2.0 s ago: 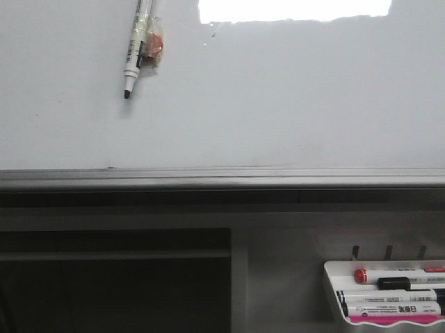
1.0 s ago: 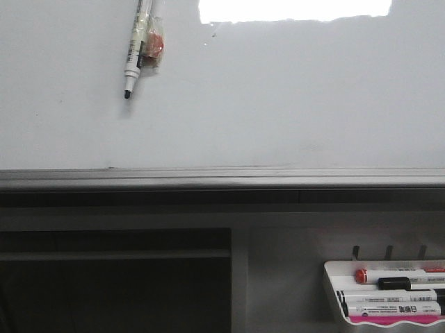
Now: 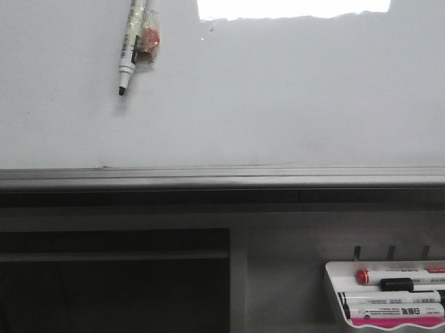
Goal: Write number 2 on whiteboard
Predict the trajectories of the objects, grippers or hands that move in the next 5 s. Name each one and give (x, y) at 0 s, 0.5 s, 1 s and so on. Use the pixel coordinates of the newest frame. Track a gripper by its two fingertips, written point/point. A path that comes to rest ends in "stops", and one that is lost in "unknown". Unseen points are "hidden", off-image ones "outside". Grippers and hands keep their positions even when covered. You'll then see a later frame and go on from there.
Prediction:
black-tipped white marker with taped red magnet: (135, 41) (139, 40) (139, 40) (139, 40) (141, 43) (172, 51) (223, 63) (240, 62) (234, 54) (227, 47) (238, 26)
left gripper: outside outside outside (158, 44)/(138, 54) (154, 53)/(139, 57) (175, 75)/(164, 73) (215, 102)/(205, 95) (227, 102)/(217, 93) (210, 75)/(199, 67) (193, 49)/(181, 42) outside

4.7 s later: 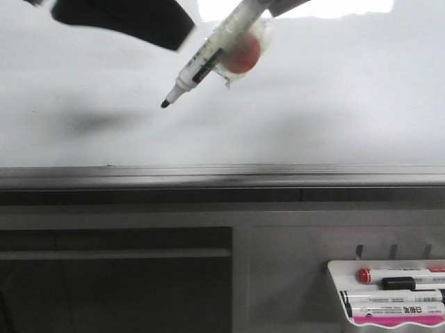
black-tipped white marker with taped red magnet: (225, 44) (247, 13) (255, 7) (275, 4) (277, 41) (272, 82) (330, 15) (211, 37) (191, 44) (184, 46) (155, 38)
left gripper: (186, 38)/(174, 31) outside outside outside outside outside outside outside outside (200, 62)/(182, 57) (170, 48)/(154, 47)
right gripper: (270, 10)/(260, 1) outside outside outside outside (278, 71)/(295, 78) outside (254, 6)/(268, 15) (237, 3)/(249, 13) (234, 0)/(244, 9) outside

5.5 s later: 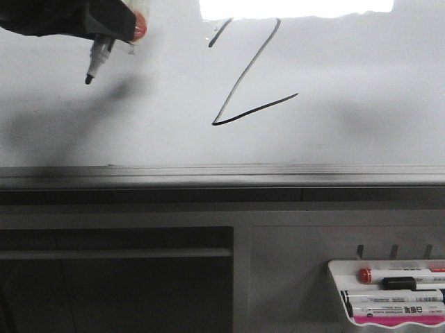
black-tipped white marker with taped red magnet: (117, 27) (136, 41) stops
left gripper: (133, 29)/(117, 31) (186, 14)/(151, 44) outside outside outside outside outside outside outside outside outside

